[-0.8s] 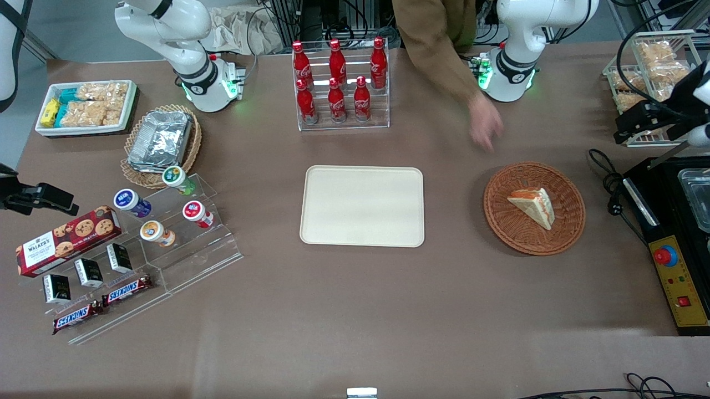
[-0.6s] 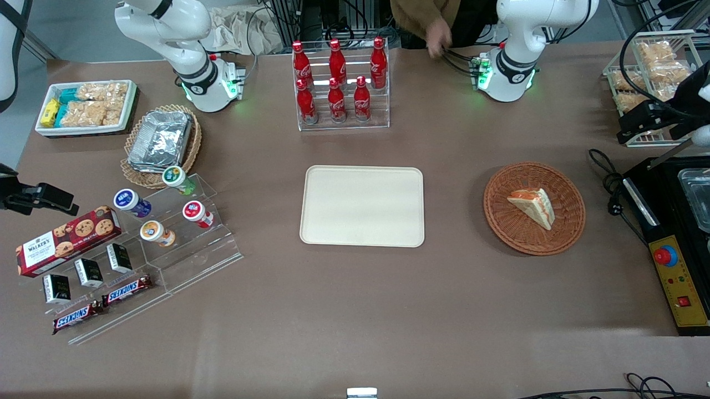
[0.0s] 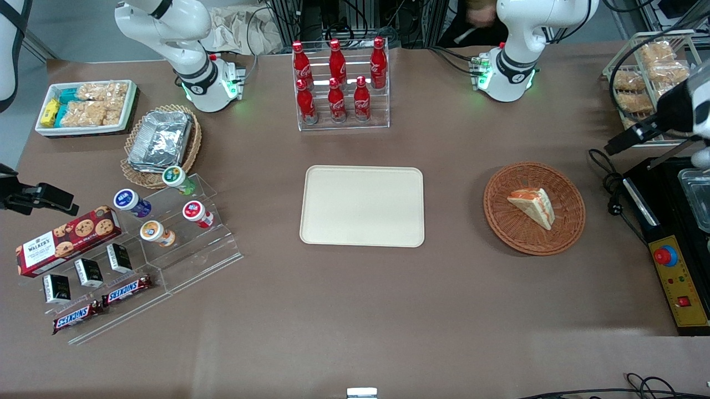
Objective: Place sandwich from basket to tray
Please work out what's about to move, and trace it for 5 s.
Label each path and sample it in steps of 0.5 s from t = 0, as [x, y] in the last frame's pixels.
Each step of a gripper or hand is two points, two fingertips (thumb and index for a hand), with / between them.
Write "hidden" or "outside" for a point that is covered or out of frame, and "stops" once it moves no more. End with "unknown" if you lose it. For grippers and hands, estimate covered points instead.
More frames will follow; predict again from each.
wrapped triangular sandwich: [535, 206] [535, 206] [535, 206] [535, 206] [535, 206] [536, 205] [540, 203] [562, 184] [544, 169] [485, 178] [427, 201]
gripper: [608, 153]/[644, 134] [575, 180]/[599, 158] [559, 193]/[577, 171] [544, 212]/[557, 189] [535, 207]/[547, 185] [533, 202]/[542, 188] [539, 201]/[543, 193] [558, 181]/[562, 176] [552, 155]/[559, 151] [482, 156]/[491, 154] [421, 184]/[428, 183]

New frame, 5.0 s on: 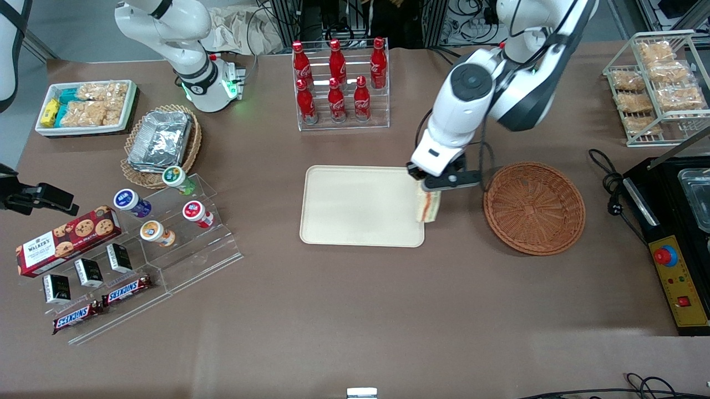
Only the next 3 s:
wrapped triangular sandwich: [427, 201] [411, 206] stops
human hand: outside outside outside [291, 33]/[285, 39] [311, 28]/[309, 34] [351, 18]/[354, 24] [386, 10]/[394, 16]
gripper: [422, 183]/[429, 182] [409, 191]/[416, 191] [405, 195]/[411, 195] [395, 197]/[418, 196] [397, 201]/[429, 193] [467, 180]/[503, 166] [579, 148]/[622, 142]

